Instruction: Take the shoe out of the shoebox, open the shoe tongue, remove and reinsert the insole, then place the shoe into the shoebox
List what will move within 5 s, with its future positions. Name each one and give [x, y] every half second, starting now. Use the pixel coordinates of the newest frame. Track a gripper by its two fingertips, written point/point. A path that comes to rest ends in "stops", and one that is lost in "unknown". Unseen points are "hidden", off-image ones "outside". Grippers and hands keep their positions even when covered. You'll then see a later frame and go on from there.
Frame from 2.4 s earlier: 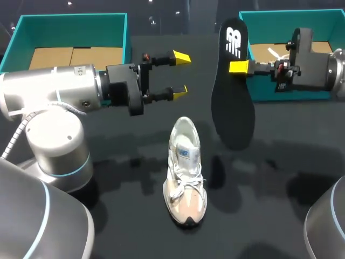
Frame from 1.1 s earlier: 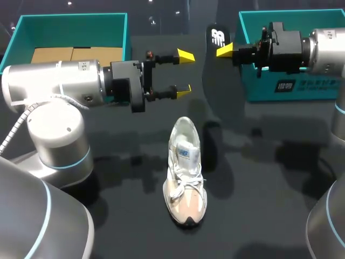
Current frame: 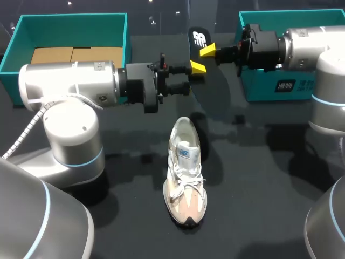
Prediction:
black and blue insole: [208, 78] [206, 81] [205, 82] [205, 80] [195, 80] [183, 87] [176, 85] [172, 79] [168, 73] [164, 68] [162, 70]
robot's left gripper: [205, 72]/[203, 84] [206, 75]/[204, 86] [207, 77]/[205, 86] [207, 81]/[206, 83] [198, 79]/[197, 81] [185, 88]/[185, 89] [178, 85]/[177, 87] [171, 81]/[171, 83] [169, 73]/[169, 75] [166, 73]/[166, 74] [164, 71]/[164, 71]
robot's right gripper: [199, 53]/[199, 55] [197, 56]/[197, 57] [196, 59]/[196, 60] [196, 59]/[196, 62] [209, 52]/[207, 74] [223, 58]/[220, 85] stops

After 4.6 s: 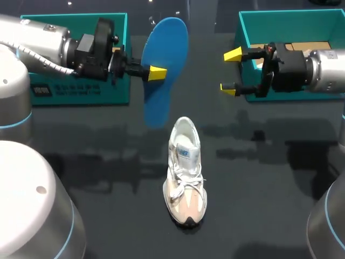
black and blue insole: [163, 68] [162, 71] [170, 83] [178, 93] [183, 99] stops
robot's left gripper: [166, 72]/[166, 73] [164, 70]/[164, 70] [174, 75]/[174, 75] [180, 85]/[180, 83] [184, 88]/[185, 87] stops
robot's right gripper: [223, 58]/[220, 84] [223, 58]/[220, 84] [223, 58]/[220, 84] [223, 58]/[220, 84] [223, 58]/[220, 84] [223, 58]/[220, 84] [218, 57]/[221, 82] [203, 42]/[218, 66] [181, 35]/[207, 56] [163, 38]/[197, 54] [149, 43]/[186, 52]

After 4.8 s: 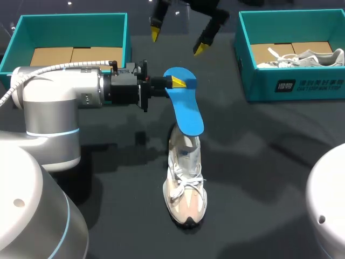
black and blue insole: [184, 100] [184, 100] [184, 100] [184, 100] [184, 100] [184, 100] [184, 100] [184, 101] [181, 92] [176, 78] [174, 68]
robot's left gripper: [185, 87]/[186, 86] [185, 87]/[186, 86] [185, 87]/[186, 86] [185, 87]/[186, 86] [185, 87]/[186, 86] [185, 87]/[186, 86] [185, 87]/[186, 86] [185, 87]/[186, 86] [183, 82]/[183, 81] [178, 69]/[178, 69] [178, 68]/[178, 68]
robot's right gripper: [154, 41]/[190, 53] [144, 46]/[182, 52] [141, 48]/[181, 50] [145, 39]/[184, 45] [162, 35]/[198, 48] [176, 39]/[205, 58] [187, 48]/[207, 72] [193, 54]/[204, 80] [199, 58]/[203, 84] [201, 60]/[203, 87] [201, 60]/[203, 86]

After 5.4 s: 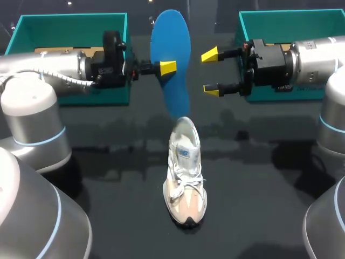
black and blue insole: [172, 60] [171, 58] [160, 57] [157, 67] [160, 75] [166, 79] [173, 77] [176, 75] [178, 74] [179, 75] [181, 75]
robot's left gripper: [176, 65]/[176, 66] [175, 66]/[175, 68] [163, 65]/[163, 67] [162, 69]/[161, 72] [164, 75]/[163, 76] [168, 80]/[168, 81] [176, 78]/[176, 80] [178, 74]/[178, 75] [183, 73]/[182, 75] [184, 73]/[183, 75] [183, 74]/[183, 78]
robot's right gripper: [201, 60]/[203, 86] [201, 60]/[203, 86] [201, 59]/[203, 86] [201, 59]/[203, 86] [201, 60]/[203, 86] [197, 61]/[200, 87] [188, 69]/[190, 93] [182, 78]/[183, 90] [178, 79]/[179, 89] [176, 82]/[177, 88] [176, 84]/[176, 85]

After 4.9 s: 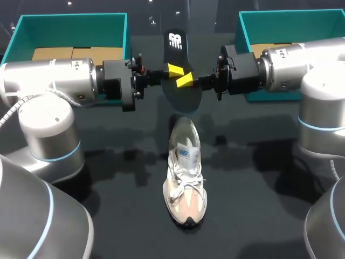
black and blue insole: [180, 75] [186, 73] [188, 72] [188, 69] [191, 70] [196, 76] [196, 79] [193, 81] [191, 81] [188, 84] [188, 87]
robot's left gripper: [183, 74]/[183, 75] [168, 70]/[164, 90] [159, 68]/[153, 96] [141, 65]/[134, 98] [141, 72]/[135, 105] [132, 89]/[131, 117] [141, 107]/[140, 133] [150, 116]/[147, 142] [157, 125]/[151, 150] [160, 126]/[154, 150] [163, 127]/[157, 150]
robot's right gripper: [176, 84]/[176, 85] [183, 82]/[183, 84] [185, 81]/[185, 82] [185, 80]/[185, 81] [188, 84]/[188, 84] [192, 92]/[192, 92] [193, 95]/[193, 95] [189, 97]/[189, 97] [184, 99]/[184, 100] [183, 101]/[183, 101] [182, 105]/[182, 105]

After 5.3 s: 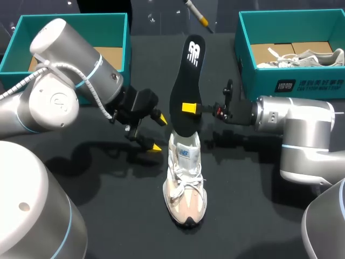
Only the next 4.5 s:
black and blue insole: [188, 89] [188, 91] [187, 94] [187, 97] [187, 102] [185, 109] [184, 116] stops
robot's right gripper: [182, 107]/[182, 107] [181, 109]/[181, 108] [180, 112]/[180, 112] [181, 116]/[181, 115] [182, 121]/[181, 121] [180, 130]/[180, 130] [179, 138]/[178, 138] [178, 139]/[178, 138] [177, 137]/[177, 136] [177, 131]/[177, 128]

